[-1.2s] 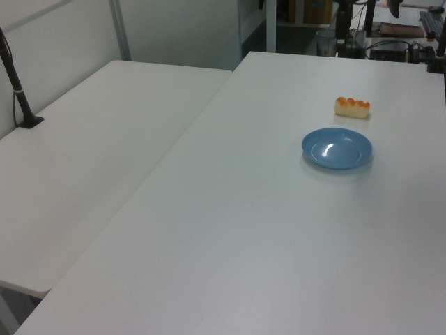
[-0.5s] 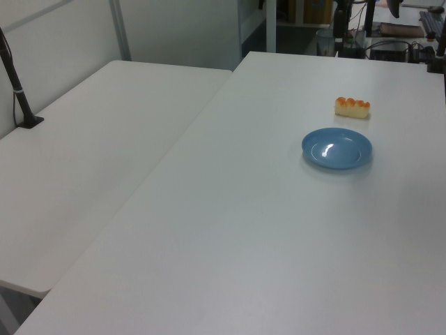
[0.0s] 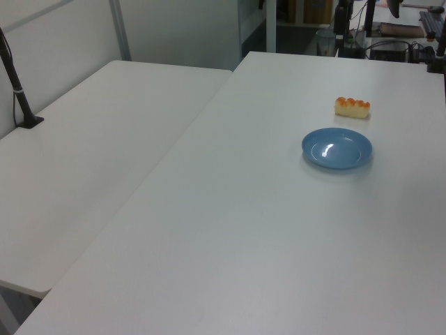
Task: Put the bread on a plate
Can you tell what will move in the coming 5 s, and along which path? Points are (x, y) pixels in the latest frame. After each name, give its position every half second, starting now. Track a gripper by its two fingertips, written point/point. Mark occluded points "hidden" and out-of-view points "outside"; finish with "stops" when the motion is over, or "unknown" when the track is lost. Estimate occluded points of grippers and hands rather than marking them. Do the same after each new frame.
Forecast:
golden bread loaf: (352, 108) (352, 108) (352, 108) (352, 108) (352, 108) (352, 108) (352, 108) (352, 108) (352, 108) (350, 106) (330, 107)
gripper: (344, 35)/(339, 47) (346, 35)/(341, 47) (347, 34)/(341, 47) (347, 34)/(341, 47) (343, 39)/(338, 52) (330, 60)/(324, 74) (350, 65)/(344, 79) (356, 83)/(350, 97) (357, 96)/(353, 109) (355, 102)/(353, 110) (332, 95)/(330, 102)

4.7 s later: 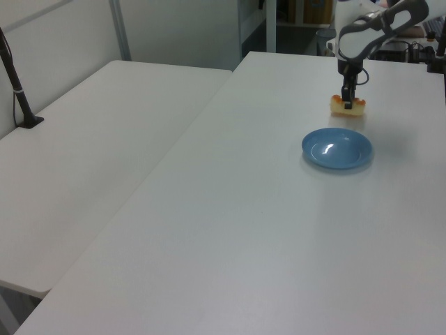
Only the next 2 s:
golden bread loaf: (348, 105) (321, 108) (319, 126) (329, 137) (334, 146)
gripper: (351, 101)/(348, 108) (323, 101)/(320, 107) (321, 122)/(318, 128) (333, 134)/(331, 142) (335, 124)/(331, 139)

